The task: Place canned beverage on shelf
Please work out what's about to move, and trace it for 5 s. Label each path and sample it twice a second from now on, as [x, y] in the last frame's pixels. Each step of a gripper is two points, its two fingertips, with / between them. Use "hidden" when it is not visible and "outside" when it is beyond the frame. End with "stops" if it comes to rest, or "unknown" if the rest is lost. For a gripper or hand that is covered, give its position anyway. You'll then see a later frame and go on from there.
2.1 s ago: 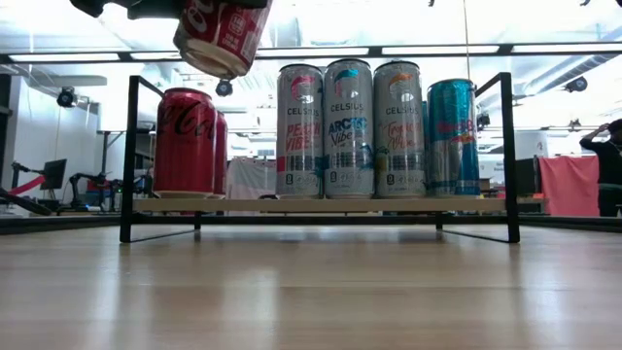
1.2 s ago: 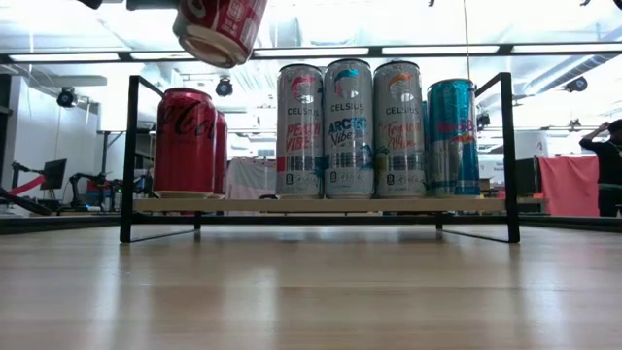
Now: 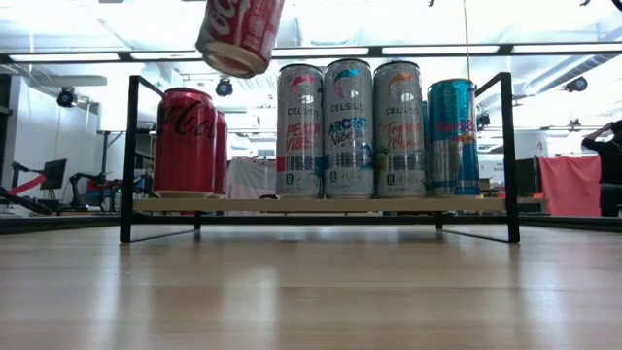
red Coca-Cola can with white lettering: [244, 17] [243, 15] [257, 31] [273, 51] [259, 66] [239, 89] [235, 115] [236, 128] [237, 137] [238, 142] [239, 142]
robot's right gripper: outside outside outside/[252, 11] [268, 10]/[275, 34] [246, 16]/[256, 37] [226, 55]/[236, 67] [228, 89]/[238, 95] [224, 110]/[237, 113] [224, 111]/[238, 114] [224, 108]/[240, 111] [219, 70]/[238, 78]

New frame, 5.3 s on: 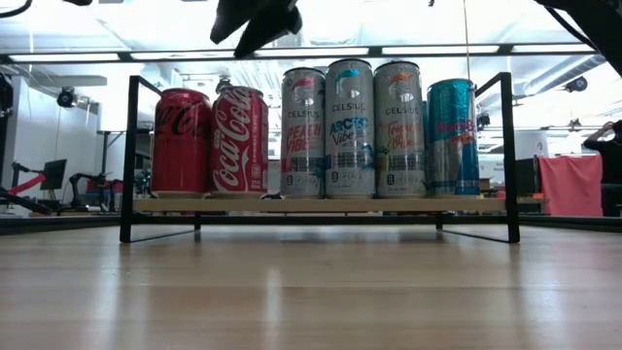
robot's right gripper: [219, 44]/[240, 58] [305, 70]/[309, 71] [310, 74]/[310, 74] [308, 79]/[308, 79] [301, 67]/[301, 67] [298, 82]/[299, 82] [298, 93]/[298, 93] [296, 88]/[296, 88] [296, 84]/[297, 84] [302, 106]/[302, 106] [298, 102]/[298, 102]

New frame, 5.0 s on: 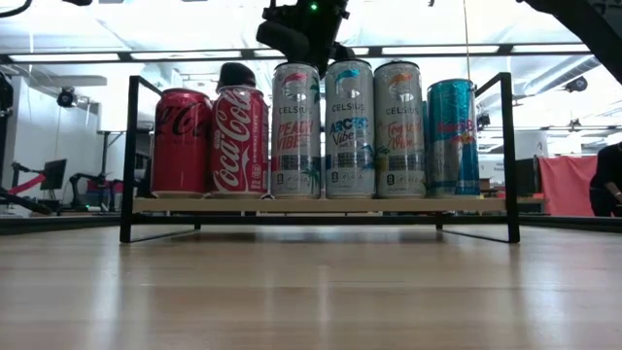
robot's right gripper: [298, 102]/[298, 102] [299, 90]/[300, 90] [329, 79]/[329, 79] [338, 79]/[338, 79] [338, 102]/[338, 101] [336, 98]/[336, 98] [339, 89]/[339, 89] [341, 99]/[341, 99] [332, 78]/[333, 78] [329, 67]/[330, 67] [326, 60]/[327, 60]

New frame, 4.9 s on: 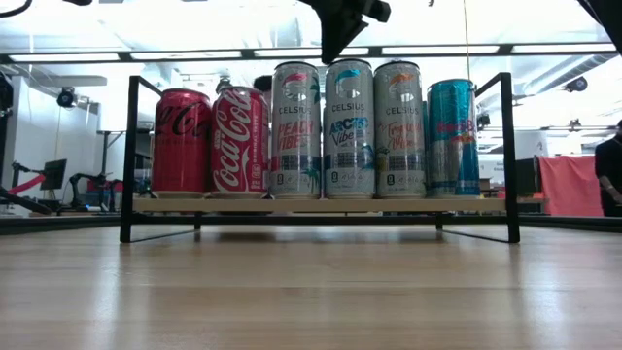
robot's left gripper: outside outside outside outside outside outside [141, 16]/outside [152, 52]/[99, 14] [165, 85]/[127, 56] stops
robot's right gripper: [328, 64]/[328, 64] [330, 23]/[330, 23] [361, 6]/[361, 6] outside outside [441, 22]/[441, 22] [454, 36]/[454, 36] [475, 62]/[475, 62] [490, 68]/[490, 68] [485, 103]/[484, 103] [484, 104]/[484, 105]

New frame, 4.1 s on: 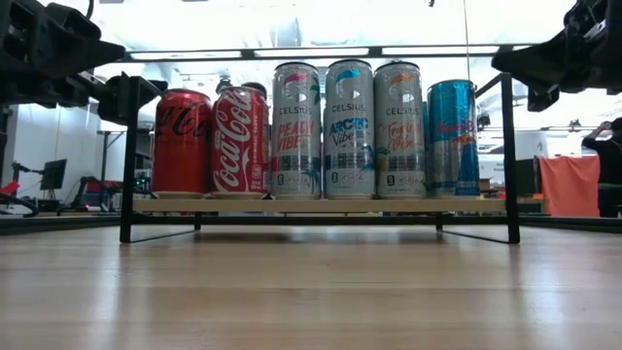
robot's right gripper: [487, 75]/[487, 75] [484, 103]/[484, 104] stops

